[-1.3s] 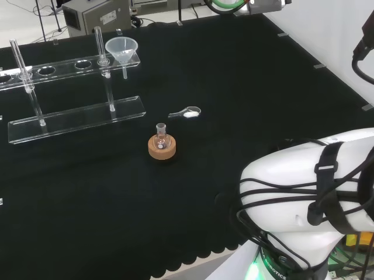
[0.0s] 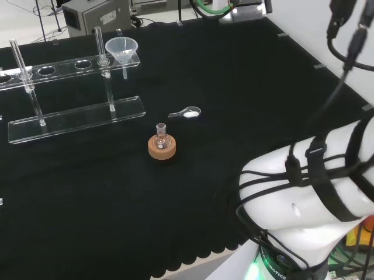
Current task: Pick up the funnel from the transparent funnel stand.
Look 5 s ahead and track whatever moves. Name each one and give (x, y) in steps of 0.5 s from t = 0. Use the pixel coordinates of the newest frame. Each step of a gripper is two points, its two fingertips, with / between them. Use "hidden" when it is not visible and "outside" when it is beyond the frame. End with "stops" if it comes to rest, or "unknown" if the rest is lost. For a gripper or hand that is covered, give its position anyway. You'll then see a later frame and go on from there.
robot gripper: outside outside outside (137, 21)/(149, 8) (122, 37)/(134, 21) (118, 44)/(129, 27) (115, 52)/(124, 32) (113, 57)/(121, 36) (113, 59)/(122, 38) (113, 63)/(121, 43) (115, 64)/(122, 45)

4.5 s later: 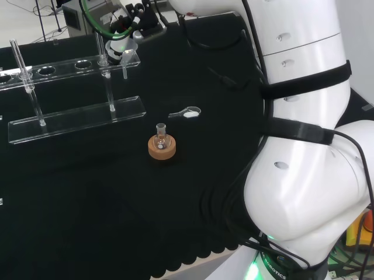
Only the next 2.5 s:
translucent plastic funnel: (122, 52) (122, 52) (122, 52) (122, 52) (123, 48) (124, 43)
robot gripper: (113, 63)/(121, 43) (115, 64)/(122, 45) (116, 64)/(122, 46) (117, 64)/(122, 48) (118, 61)/(124, 45) (120, 57)/(126, 41)

